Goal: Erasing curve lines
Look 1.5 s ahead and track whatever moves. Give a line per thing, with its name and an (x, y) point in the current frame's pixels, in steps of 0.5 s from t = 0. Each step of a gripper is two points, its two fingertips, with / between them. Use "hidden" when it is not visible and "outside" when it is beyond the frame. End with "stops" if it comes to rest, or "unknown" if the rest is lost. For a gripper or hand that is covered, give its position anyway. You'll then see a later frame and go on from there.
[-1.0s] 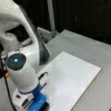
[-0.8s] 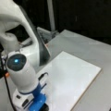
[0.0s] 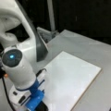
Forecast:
gripper: (31, 108)/(42, 94) (30, 98)/(43, 85) (36, 83)/(48, 71) (44, 69)/(56, 59)

